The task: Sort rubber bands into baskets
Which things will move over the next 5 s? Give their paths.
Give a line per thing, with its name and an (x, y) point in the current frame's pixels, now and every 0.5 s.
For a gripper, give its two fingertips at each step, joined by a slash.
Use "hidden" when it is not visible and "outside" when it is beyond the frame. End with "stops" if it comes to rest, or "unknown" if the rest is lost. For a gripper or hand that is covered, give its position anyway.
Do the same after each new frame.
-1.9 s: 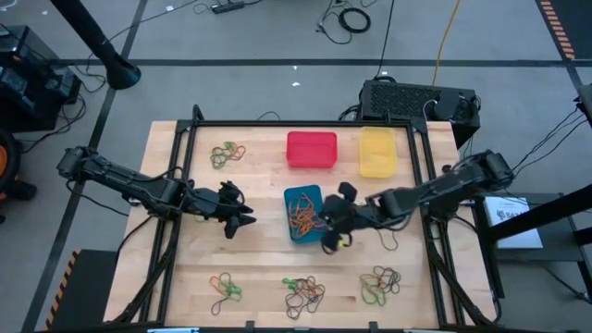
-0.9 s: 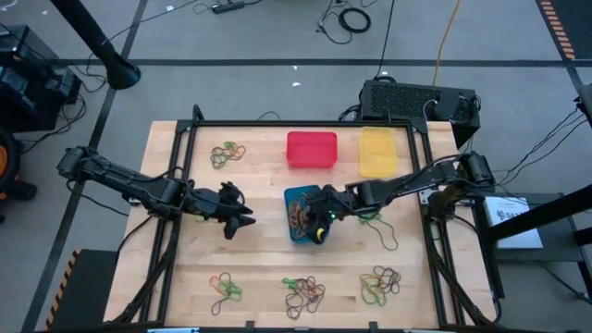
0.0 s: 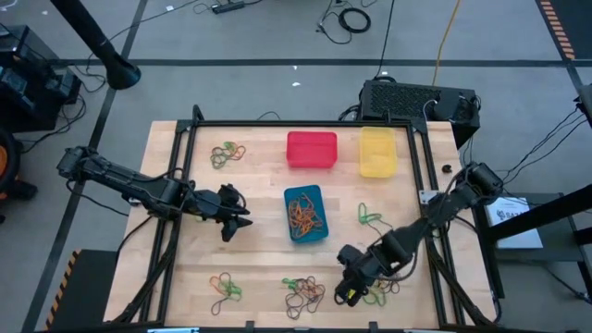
orange rubber band: (369, 284) hidden hidden hidden hidden hidden hidden hidden hidden (307, 233) (300, 222)
robot's left gripper: (250, 213)/(252, 223) (251, 216)/(253, 226) (253, 224)/(255, 234) (256, 224)/(257, 234) (256, 225)/(257, 235) (256, 225)/(257, 235) (256, 225)/(257, 235) (256, 225)/(257, 235) (257, 221)/(258, 231) (255, 225)/(257, 235) (255, 226)/(258, 233)
robot's right gripper: (349, 290)/(353, 286) (359, 289)/(364, 287) (362, 286)/(367, 283) (360, 278)/(360, 277) (366, 291)/(369, 289) (361, 292)/(370, 285) (358, 292)/(364, 283) (362, 288)/(363, 287) (336, 260)/(336, 260) (305, 212)/(305, 211) (304, 205)/(306, 202)

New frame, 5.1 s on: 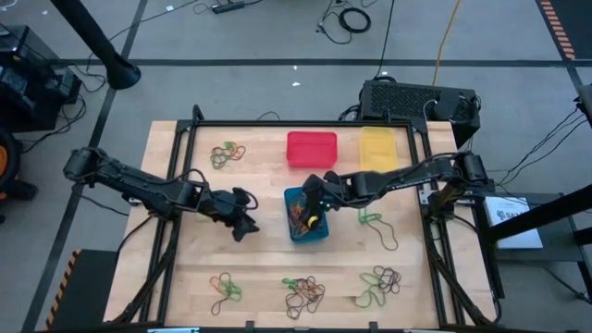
orange rubber band: hidden (218, 214) (218, 214) (218, 214) (218, 214) (218, 214) (218, 214) (226, 211) (250, 198) (287, 206) (301, 213)
robot's left gripper: (256, 222)/(259, 229) (248, 192)/(256, 198) (209, 194)/(219, 200) (207, 197)/(216, 203) (212, 195)/(220, 202) (214, 198)/(221, 206) (221, 204)/(221, 205) (226, 192)/(226, 192) (247, 189)/(247, 189) (292, 197)/(292, 197) (301, 203)/(302, 204)
robot's right gripper: (303, 204)/(306, 200) (290, 216)/(290, 209) (290, 218)/(291, 211) (289, 219)/(291, 214) (285, 221)/(288, 216) (284, 221)/(287, 216) (289, 230)/(292, 225) (306, 233)/(309, 227) (321, 237)/(324, 231) (335, 238)/(338, 232) (336, 238)/(339, 232)

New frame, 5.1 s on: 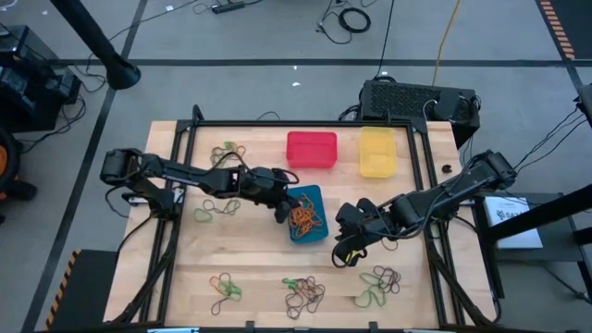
orange rubber band: (304, 293) (304, 293) (304, 293) (304, 293) (304, 293) (303, 282) (300, 263) (298, 242) (297, 218) stops
robot's left gripper: (299, 203)/(300, 205) (297, 206)/(299, 210) (287, 215)/(288, 220) (246, 196)/(248, 202) (239, 208)/(240, 214) (241, 210)/(243, 216) (244, 208)/(246, 214) (238, 231)/(239, 236) (221, 266)/(222, 272) (218, 289)/(219, 295) (213, 281)/(214, 287)
robot's right gripper: (336, 238)/(340, 232) (336, 236)/(340, 229) (325, 264)/(325, 255) (305, 291)/(303, 283) (300, 292)/(299, 284) (299, 287)/(299, 285) (294, 272)/(294, 272) (296, 217)/(296, 217) (303, 214)/(304, 211) (306, 215)/(307, 210) (310, 218)/(311, 212)

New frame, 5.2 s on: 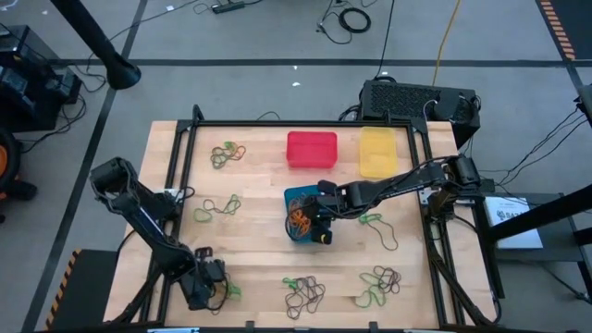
orange rubber band: (218, 285) (217, 285) (216, 278) (235, 248) (278, 230) (303, 220) stops
robot's left gripper: (213, 281)/(213, 288) (210, 285)/(210, 285) (202, 280)/(202, 280) (245, 228)/(245, 228) (288, 205)/(288, 205) (300, 213)/(300, 213) (300, 205)/(299, 213) (255, 160)/(254, 168) (233, 150)/(233, 157) (239, 146)/(238, 153) (233, 152)/(232, 158)
robot's right gripper: (310, 218)/(311, 213) (310, 221)/(311, 215) (302, 230)/(303, 225) (310, 226)/(311, 220) (336, 218)/(339, 213) (339, 222)/(342, 217) (338, 218)/(342, 213) (338, 217)/(341, 212) (338, 216)/(341, 210) (337, 212)/(340, 206) (337, 209)/(340, 204)

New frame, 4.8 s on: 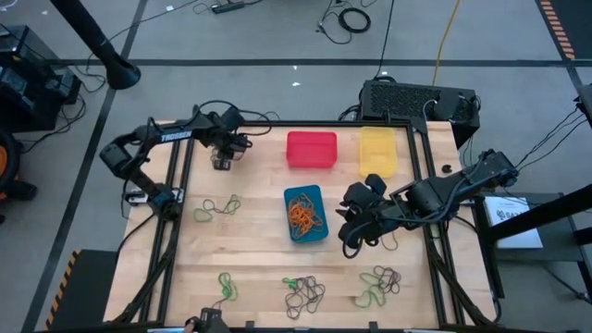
orange rubber band: hidden hidden hidden hidden (237, 166) (237, 168) (240, 174) (242, 180) (242, 181) (242, 181) hidden
green rubber band: (224, 154) (224, 154) (224, 154) (225, 156) hidden hidden (226, 172) (226, 172) hidden hidden hidden
robot's left gripper: (233, 148)/(232, 155) (233, 154)/(232, 161) (233, 160)/(233, 160) (232, 163)/(232, 164) (234, 175)/(234, 175) (235, 174)/(235, 175) (238, 174)/(238, 176) (240, 177)/(240, 180) (242, 186)/(242, 190) (244, 184)/(243, 187) (244, 194)/(244, 194)

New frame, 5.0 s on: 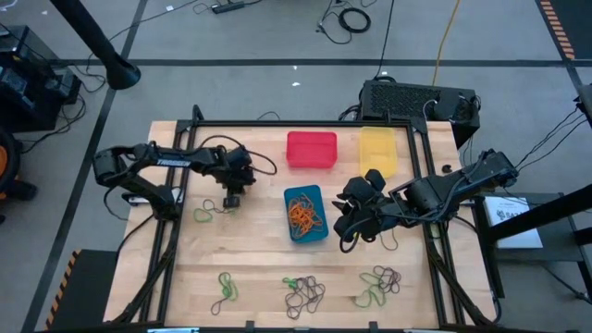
orange rubber band: hidden (274, 204) (304, 216) stops
robot's left gripper: (244, 194)/(244, 194) (276, 200)/(276, 200) (304, 209)/(304, 209) (304, 216)/(304, 218) (304, 215)/(305, 221) (282, 239)/(283, 243) (236, 249)/(237, 256) (227, 256)/(227, 263) (226, 262)/(226, 269) (228, 260)/(227, 268) (239, 260)/(239, 268)
robot's right gripper: (333, 202)/(337, 197) (333, 202)/(337, 197) (333, 202)/(337, 196) (333, 201)/(336, 194) (335, 199)/(338, 193) (328, 228)/(329, 222) (330, 271)/(328, 264) (313, 290)/(314, 284) (311, 287)/(313, 281) (321, 288)/(324, 282) (324, 287)/(324, 287)

